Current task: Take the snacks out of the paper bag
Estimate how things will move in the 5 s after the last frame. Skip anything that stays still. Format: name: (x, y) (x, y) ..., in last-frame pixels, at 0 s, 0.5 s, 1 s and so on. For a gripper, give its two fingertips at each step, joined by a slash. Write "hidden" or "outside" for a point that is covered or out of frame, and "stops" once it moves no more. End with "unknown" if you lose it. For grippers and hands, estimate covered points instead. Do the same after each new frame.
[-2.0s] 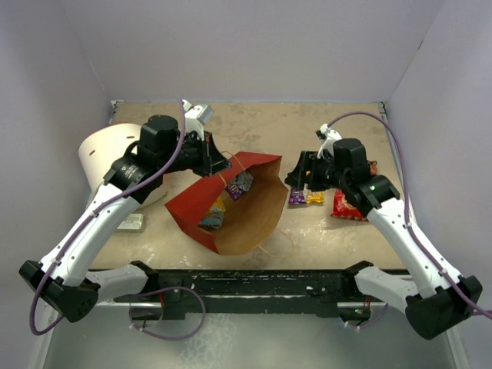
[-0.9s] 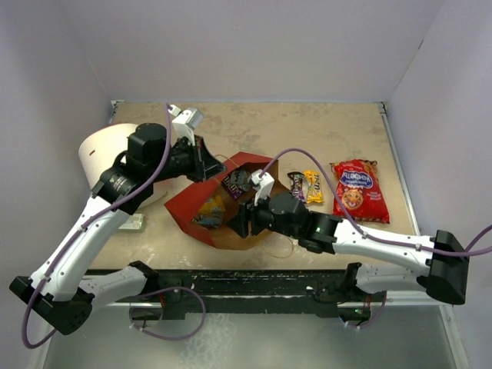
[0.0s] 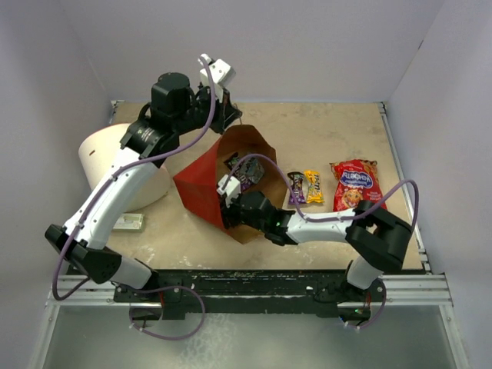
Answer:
red paper bag: (231, 184) (244, 184) (241, 188) (236, 190) (231, 191) stops
silver-blue snack packet: hidden (223, 193) (220, 192) (218, 192) hidden hidden (219, 195) hidden hidden (226, 204) (235, 206)
yellow candy packet: hidden (231, 179) (231, 180) (231, 181) hidden (226, 181) (225, 182) (226, 181) (226, 183) (225, 187) (225, 188)
purple candy packet: (238, 172) (250, 171) hidden hidden hidden (247, 176) (247, 176) (248, 176) hidden (246, 178) (246, 178)
robot's left gripper: (242, 112)/(242, 112) (238, 170)/(238, 170) (243, 166)/(243, 166) (246, 162)/(246, 162) (246, 161)/(246, 161) (241, 157)/(241, 157) (240, 157)/(240, 157) (240, 158)/(240, 158) (239, 159)/(239, 159) (235, 161)/(235, 161) (233, 162)/(233, 162)
robot's right gripper: (212, 214)/(223, 201) (226, 209)/(239, 198) (230, 213)/(240, 198) (218, 209)/(224, 193) (213, 194)/(216, 187) (214, 197)/(214, 197) (219, 207)/(219, 206) (216, 209)/(220, 194) (218, 200)/(218, 200) (225, 202)/(225, 202) (239, 213)/(239, 213)

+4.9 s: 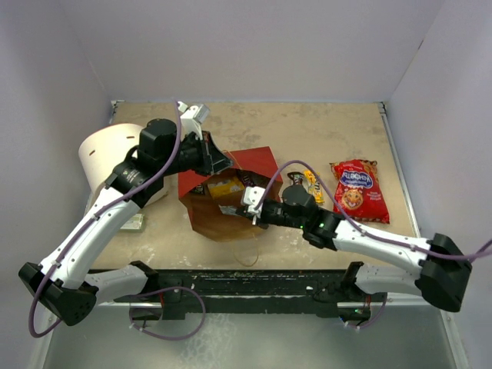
silver-blue snack packet: (231, 210) (252, 192) hidden hidden hidden (307, 159) stops
robot's left gripper: (233, 162)/(233, 162) (228, 164)/(228, 164) (224, 169)/(224, 169) (226, 165)/(226, 165) (224, 164)/(224, 164) (225, 164)/(225, 164) (231, 161)/(231, 161) (233, 160)/(233, 160) (237, 158)/(237, 158) stops
robot's right gripper: (235, 212)/(235, 212) (266, 183)/(266, 183) (299, 139)/(299, 139) (303, 131)/(303, 131) (312, 136)/(312, 136) (304, 151)/(304, 151) (288, 140)/(308, 139) (287, 176)/(306, 175) (273, 178)/(288, 167) (225, 221)/(236, 202) (231, 227)/(237, 206)

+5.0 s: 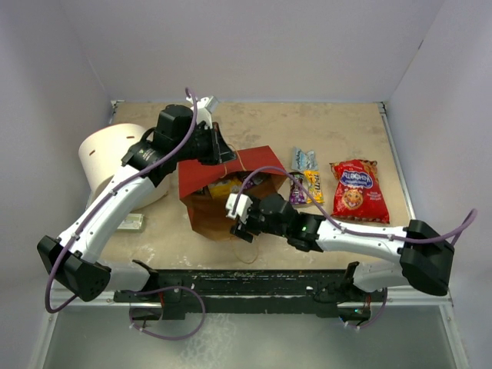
yellow candy packet: (225, 188) (226, 186) (220, 179) hidden hidden hidden hidden (218, 179) (222, 186) (222, 194) (232, 201)
robot's left gripper: (236, 156)/(236, 156) (236, 158)/(236, 158) (238, 159)/(238, 159) (234, 159)/(234, 159) (234, 155)/(234, 155) (234, 158)/(234, 158) (231, 159)/(231, 159) (228, 158)/(228, 158) (226, 161)/(226, 161) (223, 160)/(223, 160) (222, 159)/(222, 159)
robot's right gripper: (231, 228)/(238, 207) (224, 210)/(223, 193) (216, 198)/(213, 181) (219, 203)/(216, 184) (223, 200)/(219, 181) (219, 200)/(215, 184) (217, 197)/(216, 190) (220, 194)/(220, 190) (223, 196)/(223, 195) (224, 199)/(224, 199) (233, 201)/(233, 201)

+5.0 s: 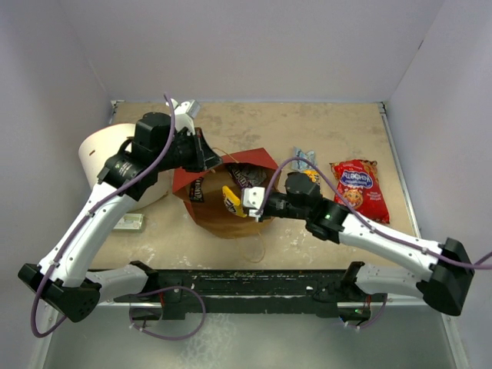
yellow candy packet: (233, 201) (263, 168) (292, 146) (305, 172) (305, 182) (304, 183) (304, 183) hidden (304, 183) stops
robot's left gripper: (222, 160)/(222, 160) (219, 163)/(219, 163) (219, 166)/(219, 166) (222, 167)/(222, 167) (224, 167)/(224, 167) (226, 161)/(226, 161) (228, 158)/(228, 158) (229, 156)/(229, 156) (229, 157)/(229, 157) (227, 158)/(227, 158) (231, 155)/(231, 155)
robot's right gripper: (236, 202)/(236, 202) (265, 169)/(265, 169) (299, 139)/(299, 139) (311, 165)/(311, 165) (307, 175)/(307, 175) (299, 181)/(313, 178) (285, 163)/(306, 159) (231, 194)/(246, 175) (225, 221)/(232, 198) (207, 210)/(220, 195) (192, 195)/(204, 187)

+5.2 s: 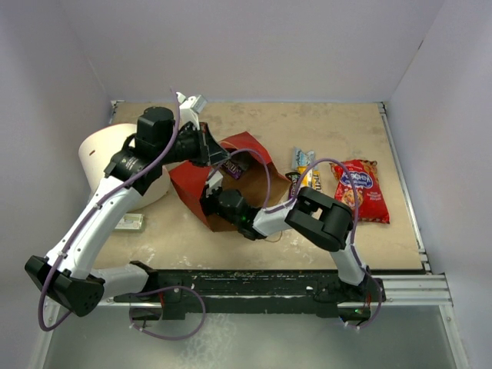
red paper bag: (228, 183) (223, 196) (222, 199) (223, 201) (224, 204) (223, 202) (222, 200) (221, 197) stops
brown and purple candy packet: hidden (191, 190) (191, 191) (191, 193) hidden hidden hidden (221, 207) (256, 174) (288, 146) (312, 158)
purple candy packet: (232, 167) (237, 182) (239, 186) hidden hidden hidden hidden (237, 181) stops
robot's left gripper: (231, 155)/(231, 155) (221, 165)/(221, 165) (226, 165)/(226, 165) (228, 168)/(228, 168) (231, 172)/(231, 172) (229, 170)/(229, 170) (226, 161)/(226, 161) (228, 154)/(228, 154) (224, 157)/(224, 157) (218, 159)/(218, 159) (220, 162)/(220, 162)
robot's right gripper: (188, 201)/(199, 191) (202, 215)/(205, 200) (205, 209)/(203, 193) (202, 203)/(194, 188) (196, 196)/(187, 184) (198, 186)/(196, 184) (205, 187)/(205, 187) (229, 212)/(229, 212) (267, 164)/(267, 164) (293, 146)/(293, 146) (318, 168)/(318, 168)

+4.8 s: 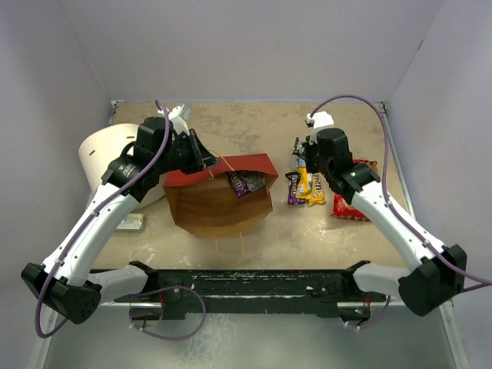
red paper bag: (220, 194) (222, 196) (222, 198) (222, 198) (222, 198) (222, 198) (223, 198) (227, 198) (232, 200) stops
brown and purple candy packet: (304, 149) (323, 172) (322, 183) (327, 191) (329, 191) (329, 191) hidden (329, 191) stops
robot's left gripper: (218, 161)/(218, 161) (224, 163)/(224, 163) (229, 165)/(229, 165) (231, 166)/(231, 166) (231, 163)/(231, 163) (230, 162)/(230, 162) (232, 159)/(232, 159) (241, 155)/(241, 155) (245, 153)/(245, 153) (244, 155)/(244, 155) (246, 157)/(246, 157)
robot's right gripper: (309, 156)/(309, 156) (325, 174)/(325, 174) (322, 188)/(322, 188) (315, 180)/(331, 187) (296, 167)/(312, 166) (246, 186)/(253, 164) (255, 210)/(258, 195) (237, 220)/(241, 199) (230, 211)/(234, 198) (232, 199)/(237, 188) (237, 195)/(242, 182)

